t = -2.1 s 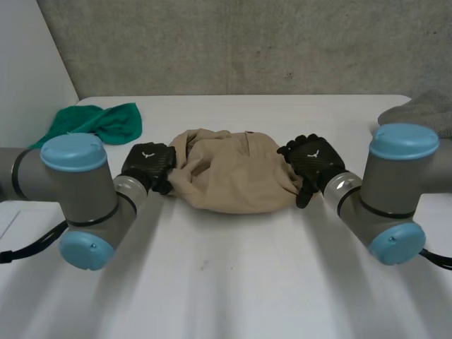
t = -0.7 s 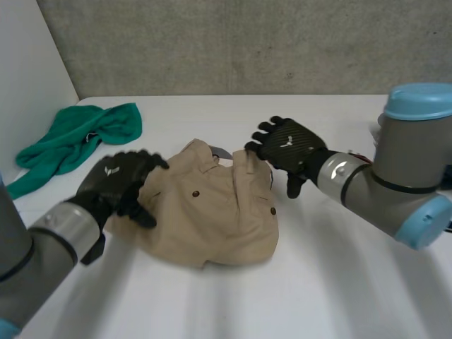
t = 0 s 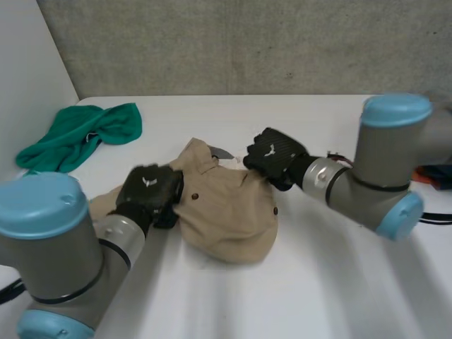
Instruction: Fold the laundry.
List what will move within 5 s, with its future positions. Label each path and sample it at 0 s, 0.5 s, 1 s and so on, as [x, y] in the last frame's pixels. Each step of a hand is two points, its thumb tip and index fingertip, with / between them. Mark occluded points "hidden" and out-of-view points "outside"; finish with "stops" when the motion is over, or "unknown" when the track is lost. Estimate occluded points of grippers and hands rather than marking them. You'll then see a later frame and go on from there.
khaki shorts: [199, 206] [242, 178] [225, 204] [226, 183] [230, 148] [235, 114] [212, 191] [207, 189] [203, 186] [207, 172] [214, 166]
left robot hand: [173, 216]/[179, 196] [166, 127]/[169, 102] [154, 159]/[159, 96] [146, 122]/[150, 69] [140, 69]/[142, 36] [133, 16]/[134, 4] [124, 95]/[108, 37] [156, 178]/[153, 139] [189, 261]/[198, 240] [171, 214]/[176, 192] [161, 199]/[164, 170]
right robot hand: [270, 183]/[246, 165] [309, 114]/[298, 88] [317, 149]/[299, 89] [327, 121]/[315, 65] [338, 76]/[335, 34] [349, 32]/[355, 4] [271, 109]/[260, 37] [289, 164]/[270, 111] [307, 220]/[280, 185] [311, 181]/[297, 163] [314, 173]/[305, 160]

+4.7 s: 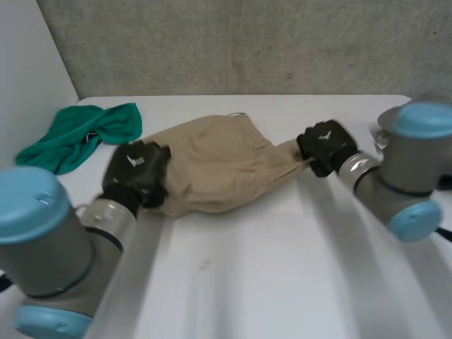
khaki shorts: [208, 167] [218, 166] [227, 164] [236, 163] [238, 165] [241, 166] [248, 206] [252, 238] stops
left robot hand: [165, 196]/[167, 172] [159, 201]/[161, 168] [153, 206]/[156, 164] [147, 212]/[150, 160] [152, 211]/[157, 174] [157, 210]/[164, 187] [145, 268]/[176, 227] [150, 275]/[186, 230] [174, 213]/[189, 191] [166, 209]/[179, 188] [185, 213]/[198, 193]
right robot hand: [312, 165]/[303, 154] [316, 178]/[306, 165] [320, 191]/[310, 176] [323, 203]/[313, 186] [325, 204]/[315, 189] [327, 205]/[317, 191] [346, 247]/[329, 234] [358, 275]/[335, 260] [354, 268]/[330, 249] stops

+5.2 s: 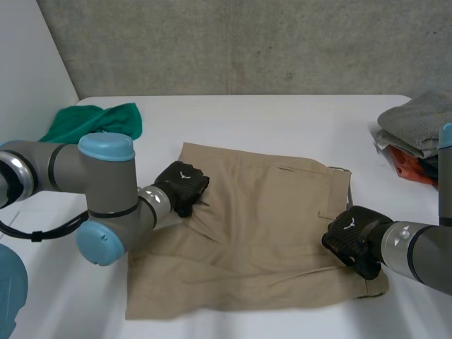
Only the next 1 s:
left robot hand: [189, 213]/[200, 198] [162, 214]/[174, 196] [153, 270]/[178, 225]
right robot hand: [355, 268]/[331, 249] [355, 267]/[331, 246] [371, 278]/[336, 239]

